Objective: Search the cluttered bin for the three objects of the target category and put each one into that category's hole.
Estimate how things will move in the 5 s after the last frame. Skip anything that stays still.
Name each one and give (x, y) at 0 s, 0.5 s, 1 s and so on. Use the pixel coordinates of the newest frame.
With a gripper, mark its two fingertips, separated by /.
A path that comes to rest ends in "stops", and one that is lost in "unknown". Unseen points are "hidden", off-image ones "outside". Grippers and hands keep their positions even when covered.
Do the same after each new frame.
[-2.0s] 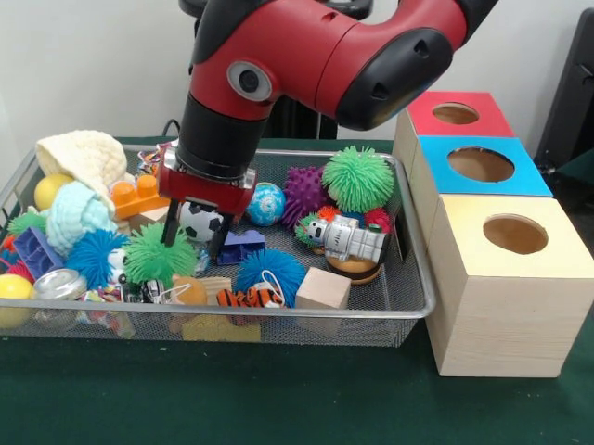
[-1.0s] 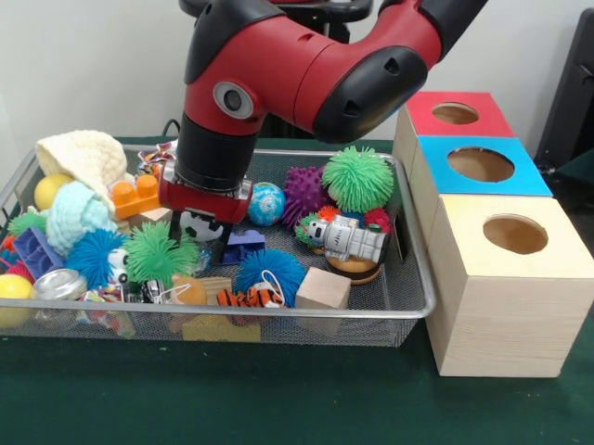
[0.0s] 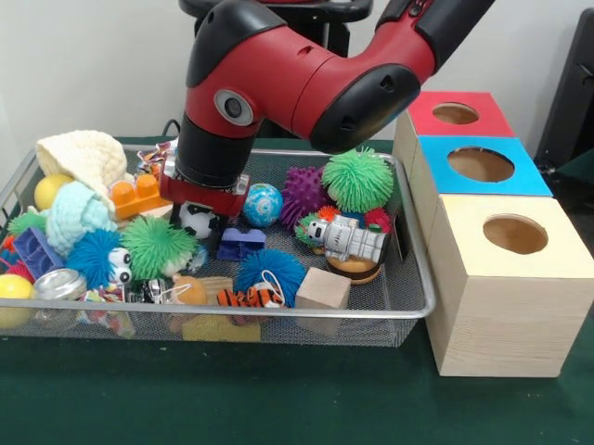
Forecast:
green spiky ball: (158, 248) (157, 248) (157, 248) (162, 250) (163, 251) (163, 251) (163, 251) (163, 251) (171, 257) stops
gripper: (204, 247)/(173, 240) (201, 248)/(175, 242) (198, 249)/(173, 243) (200, 217)/(200, 217) (227, 167)/(227, 167) (214, 146)/(214, 146) (138, 190)/(138, 190) (122, 217)/(122, 217) (159, 242)/(159, 242) (178, 258)/(172, 257) (194, 265)/(160, 259)

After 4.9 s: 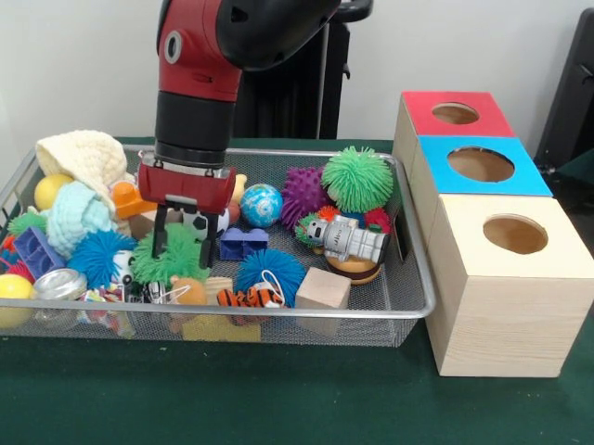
green spiky ball: (171, 256) (170, 255) (175, 257) (181, 255) (212, 247) (316, 210) (334, 230) (302, 248) stops
silver toy robot: (348, 239) (348, 239) (348, 239) (348, 239) (348, 239) (364, 260) (375, 288) stops
gripper: (194, 264)/(160, 258) (190, 265)/(156, 259) (173, 261)/(173, 261) (173, 261)/(173, 261) (207, 222)/(207, 222) (322, 194)/(322, 194) (333, 215)/(333, 215) (292, 252)/(260, 248) (287, 254)/(254, 249) (286, 252)/(254, 248) (264, 243)/(231, 239)

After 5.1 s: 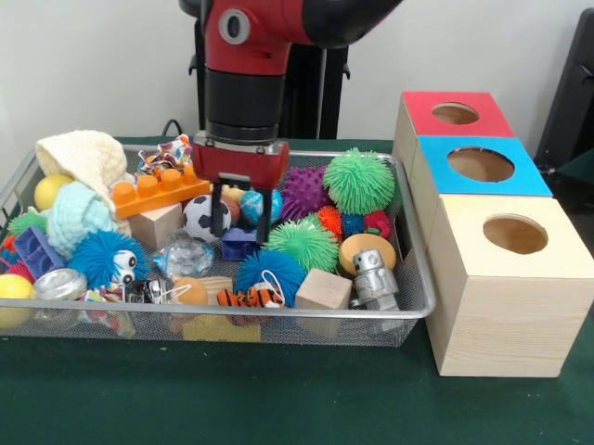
gripper: (253, 240)/(220, 235) (213, 227)/(179, 223) (208, 229)/(175, 224) (200, 235)/(167, 229) (193, 241)/(161, 235) (190, 246)/(158, 240) (185, 249)/(153, 243) (181, 260)/(149, 255) (180, 263)/(148, 260) (176, 263)/(155, 261) (166, 263)/(166, 263)

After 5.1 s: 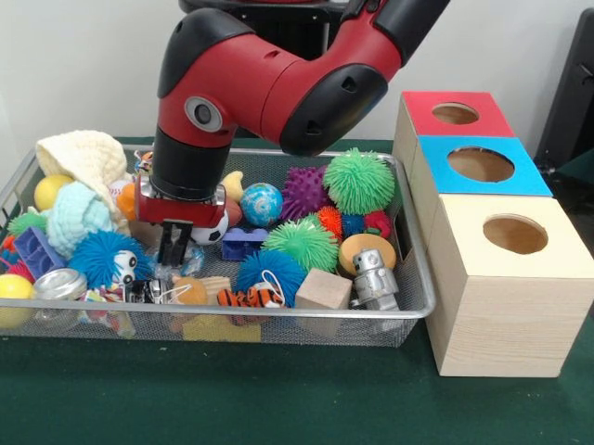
small soccer ball: (205, 222) (214, 218) (244, 210) stops
clear plastic toy with blue bits: (176, 259) (186, 257) (187, 253) (187, 253) (187, 253) (187, 253) (193, 253) (201, 254) (208, 253) (208, 253) (213, 253)
gripper: (166, 263)/(166, 263) (181, 257)/(181, 257) (229, 229)/(229, 229) (232, 229)/(232, 229) (207, 230)/(207, 230) (175, 231)/(175, 231) (160, 240)/(160, 240) (172, 247)/(172, 247) (175, 248)/(175, 248) (175, 248)/(175, 248) (184, 249)/(163, 248)

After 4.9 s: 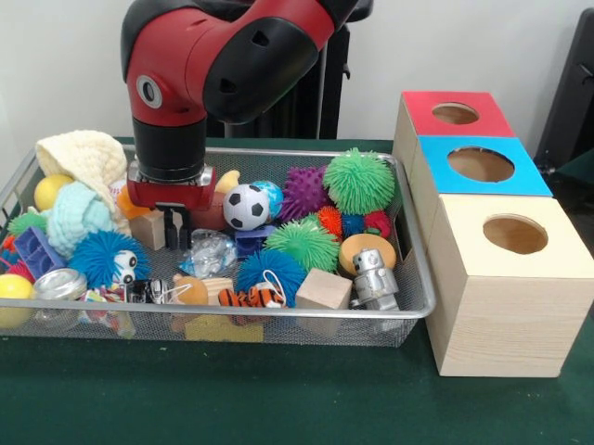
small soccer ball: (246, 208) (248, 207) (248, 207) (248, 207) (257, 206) (276, 205) stops
clear plastic toy with blue bits: (209, 253) (223, 251) (225, 251) (221, 253) stops
gripper: (176, 248)/(173, 248) (186, 253)/(155, 252) (188, 256)/(156, 254) (183, 251)/(152, 250) (221, 221)/(190, 225) (240, 209)/(208, 214) (232, 211)/(201, 216) (234, 221)/(203, 226) (241, 241)/(210, 245) stops

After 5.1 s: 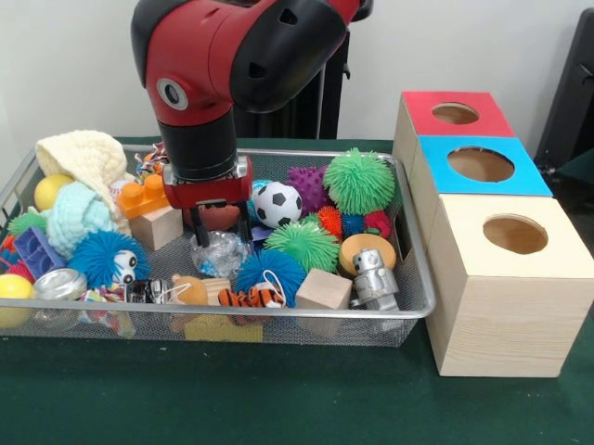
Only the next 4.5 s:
clear plastic toy with blue bits: (219, 254) (216, 255) (203, 255) (197, 255) (196, 255) (194, 256) (190, 257) (184, 258) stops
gripper: (237, 241)/(206, 245) (225, 254)/(194, 257) (210, 265)/(178, 265) (204, 267)/(171, 266) (204, 268)/(171, 268) (203, 271)/(171, 271) (197, 274)/(180, 274) (183, 276)/(183, 276) (182, 275)/(182, 275) (240, 214)/(240, 214)

